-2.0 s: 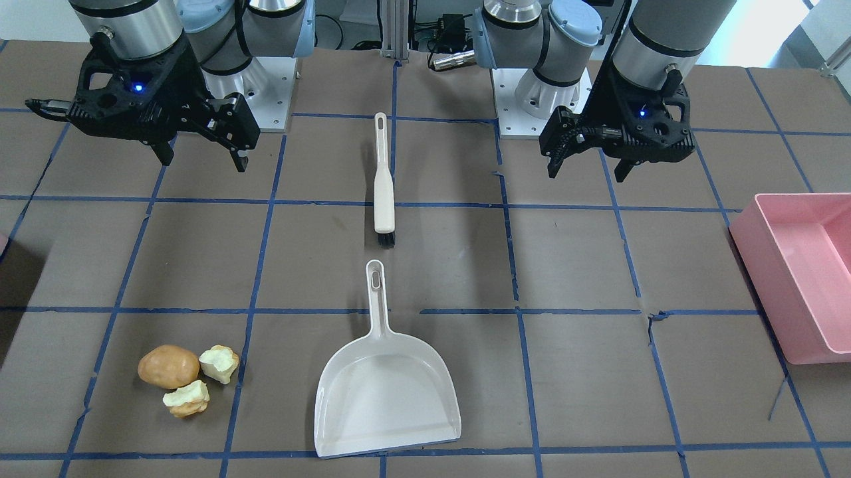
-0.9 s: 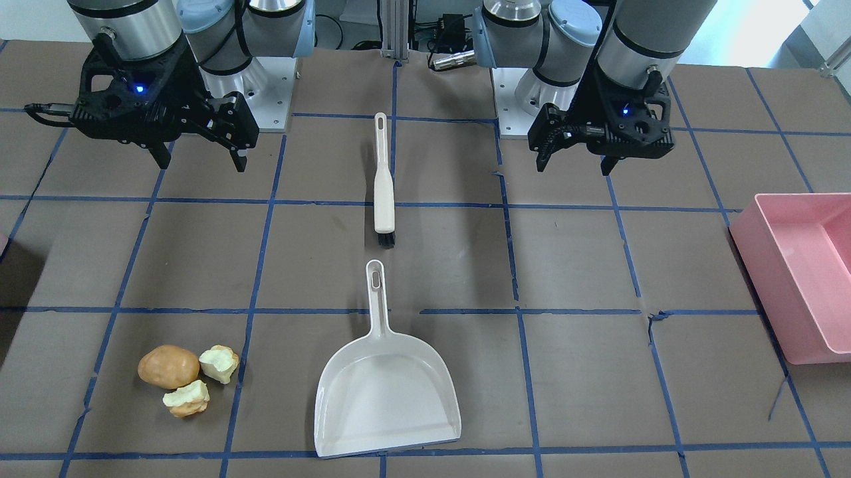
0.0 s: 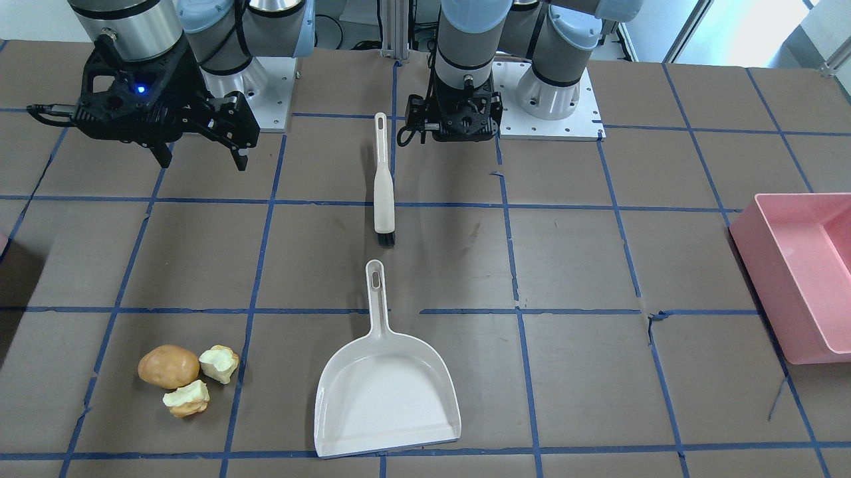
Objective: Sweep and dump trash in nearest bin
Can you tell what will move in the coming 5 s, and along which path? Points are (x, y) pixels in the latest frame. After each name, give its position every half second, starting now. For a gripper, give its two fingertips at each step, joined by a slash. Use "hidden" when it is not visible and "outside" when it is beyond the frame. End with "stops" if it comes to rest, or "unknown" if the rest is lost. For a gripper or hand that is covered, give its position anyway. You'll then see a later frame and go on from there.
white hand brush with black bristles: (383, 186) (383, 186) (383, 186) (383, 186) (383, 186) (378, 185) (377, 181) (394, 168) (411, 154) (447, 156) (511, 180)
robot's left gripper: (473, 139)/(424, 141) (431, 141)/(386, 140) (404, 142)/(362, 139) (399, 133)/(359, 128) (402, 136)/(362, 131) (394, 141)/(365, 137) (385, 141)/(373, 140) (386, 129)/(373, 127) (403, 93)/(389, 92) (459, 83)/(444, 83) (521, 108)/(506, 109)
robot's right gripper: (241, 167)/(171, 164) (241, 167)/(171, 164) (242, 167)/(171, 164) (242, 167)/(171, 164) (241, 167)/(171, 164) (241, 167)/(171, 164) (241, 168)/(171, 165) (242, 168)/(172, 165) (267, 185)/(200, 185) (328, 229)/(267, 232) (402, 269)/(347, 274)

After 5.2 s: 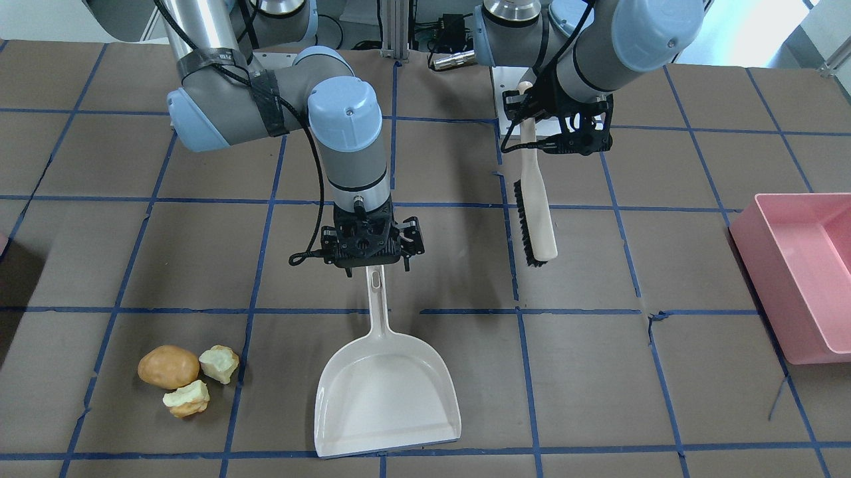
white hand brush with black bristles: (533, 189) (536, 207) (540, 225) (543, 240) (543, 239) (544, 238) (537, 261) (503, 293) (430, 331) (347, 345) (276, 345)
white dustpan: (386, 380) (386, 380) (386, 380) (384, 380) (373, 382) (361, 385) (263, 362) (161, 340) (76, 328) (45, 330) (47, 339)
robot's left gripper: (527, 118)/(513, 119) (531, 156)/(516, 157) (538, 165)/(523, 166) (539, 165)/(524, 166) (539, 164)/(525, 164) (540, 165)/(525, 166) (542, 175)/(527, 176) (507, 217)/(492, 217) (444, 247)/(428, 247) (341, 276)/(325, 277) (276, 258)/(260, 259)
robot's right gripper: (404, 269)/(351, 274) (399, 276)/(348, 281) (397, 285)/(349, 289) (396, 290)/(354, 294) (385, 294)/(367, 296) (369, 296)/(350, 298) (264, 272)/(243, 277) (116, 233)/(94, 242) outside outside outside

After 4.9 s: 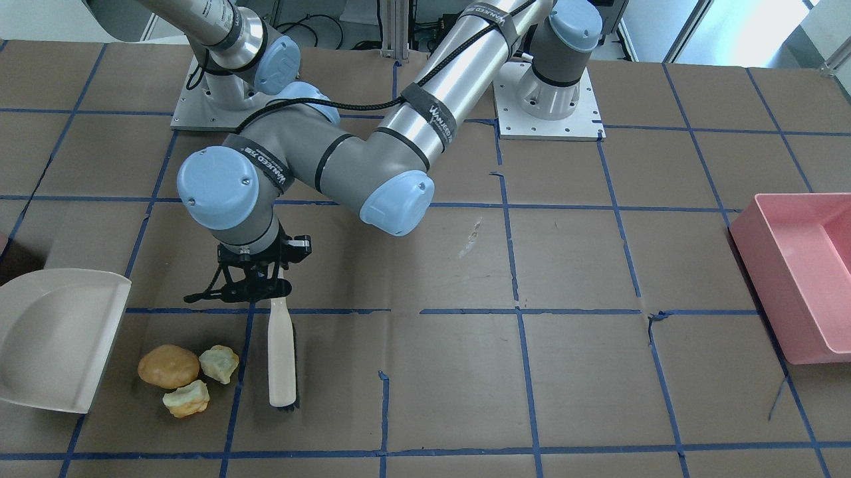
white hand brush with black bristles: (281, 347) (259, 338) (236, 342) (210, 351) (176, 335) (147, 318) (119, 299) (147, 323) (177, 348) (187, 358) (163, 343)
white dustpan: (43, 336) (63, 348) (73, 356) (76, 361) stops
brown potato: (169, 366) (169, 366) (163, 368) (149, 371) (122, 375) (105, 377) (93, 378) (94, 378) (94, 377) (91, 377) (83, 378)
pale bread chunk: (219, 362) (218, 362) (208, 361) (191, 359) (158, 356) (146, 355) (145, 356) (146, 356) (147, 356) (144, 356) (136, 357)
bread chunk with golden crust: (186, 400) (186, 400) (184, 401) (176, 402) (147, 403) (136, 400) (133, 395) (134, 394) (136, 394) (133, 395) (121, 398)
robot's left gripper: (286, 266)/(270, 268) (263, 250)/(248, 252) (249, 272)/(233, 272) (228, 273)/(212, 273) (212, 259)/(196, 257) (188, 258)/(173, 252) (180, 248)/(167, 241) (186, 262)/(169, 257) (201, 281)/(184, 279) (205, 276)/(189, 277) (194, 262)/(178, 262)

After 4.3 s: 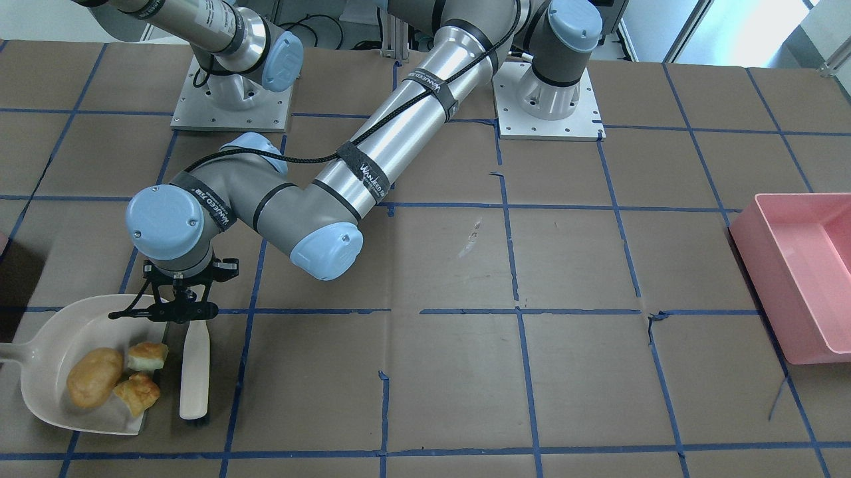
white hand brush with black bristles: (195, 364) (172, 349) (149, 334) (155, 327) (200, 331) (253, 326) (356, 249) (413, 201) (398, 197) (385, 193) (396, 196)
white dustpan: (82, 362) (82, 362) (82, 362) (76, 358) (60, 349) (47, 340) hidden hidden hidden hidden hidden
brown potato: (94, 377) (86, 378) (78, 378) (64, 373) (42, 361) (23, 351) hidden hidden hidden hidden hidden
pale bread chunk: (148, 356) (139, 356) (131, 357) (118, 353) (97, 342) (78, 332) hidden hidden hidden hidden hidden
bread chunk with golden crust: (137, 394) (126, 397) (114, 399) (97, 397) (72, 388) (49, 380) hidden hidden hidden hidden hidden
robot's left gripper: (207, 282)/(191, 283) (198, 267)/(182, 267) (188, 258)/(173, 256) (174, 256)/(159, 251) (172, 250)/(157, 245) (287, 240)/(269, 238) (393, 161)/(377, 161) (408, 134)/(395, 135) (390, 134)/(377, 133) (396, 137)/(383, 136) (405, 139)/(393, 139)

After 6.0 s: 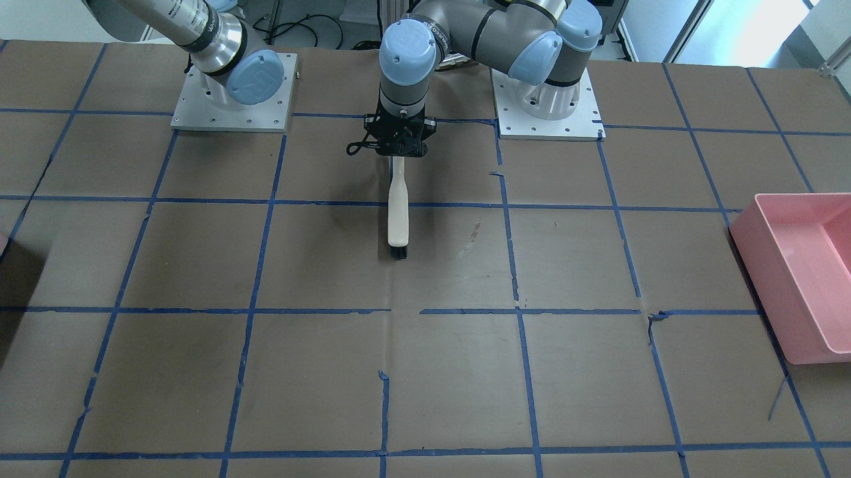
white dustpan: hidden hidden hidden (4, 242) (16, 283) (82, 356) (186, 368) (298, 369) (382, 370) (383, 376) (384, 382)
robot's left gripper: (404, 145)/(391, 144) (417, 143)/(378, 142) (413, 144)/(369, 141) (442, 157)/(390, 149) (537, 159)/(475, 156) (605, 150)/(541, 150) (620, 144)/(556, 144) (620, 140)/(556, 139) (629, 145)/(566, 143) (639, 158)/(579, 154) (632, 161)/(572, 155)
robot's right gripper: outside outside outside outside outside (31, 246)/(4, 257) (175, 285)/(150, 291) (316, 274)/(294, 278) (380, 275)/(360, 277) (384, 285)/(365, 286) (384, 292)/(365, 293)

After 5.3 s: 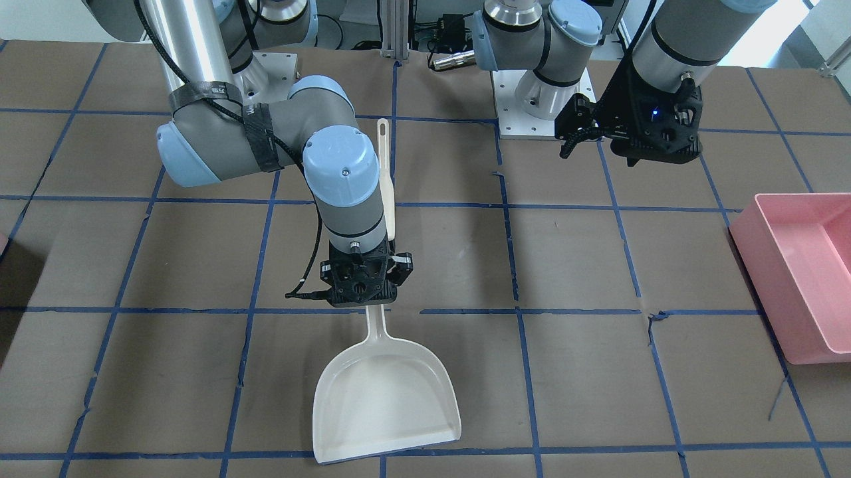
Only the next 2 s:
robot's right gripper: (383, 294)/(364, 296) (388, 289)/(354, 291) (374, 276)/(317, 278) (265, 190)/(200, 186) (237, 162)/(172, 156)

